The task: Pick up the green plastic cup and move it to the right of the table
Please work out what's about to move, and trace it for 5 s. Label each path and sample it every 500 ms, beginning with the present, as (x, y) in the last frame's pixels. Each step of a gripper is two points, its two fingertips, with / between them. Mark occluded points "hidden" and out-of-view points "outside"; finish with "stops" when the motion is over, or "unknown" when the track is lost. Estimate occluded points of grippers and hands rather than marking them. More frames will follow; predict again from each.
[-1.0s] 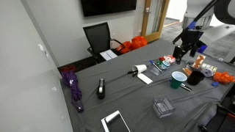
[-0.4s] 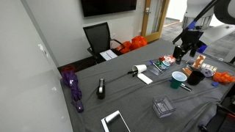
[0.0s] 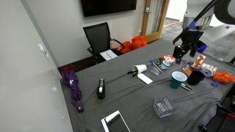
black robot gripper: (178, 63)/(192, 56) (178, 63)/(192, 56) (178, 63)/(192, 56) (178, 63)/(192, 56) (175, 63)/(188, 57) (171, 61)/(182, 57) (173, 66)/(183, 63) (174, 67)/(184, 65) (172, 69)/(183, 67) (171, 75)/(181, 72) (172, 78)/(181, 75)

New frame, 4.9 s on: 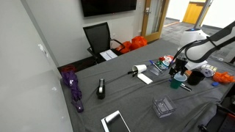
green plastic cup: (178, 80) (180, 80) (181, 80) (175, 78) (167, 76) (158, 79) (152, 83) (151, 83) stops
black robot gripper: (172, 78)/(182, 75) (174, 78)/(180, 76) (176, 77)/(178, 77) (170, 75)/(172, 74) (162, 74)/(163, 73) (152, 77)/(154, 76) (146, 81)/(148, 80) (144, 82)/(149, 80) (141, 83)/(150, 80) (142, 83)/(153, 79) (148, 82)/(157, 76)

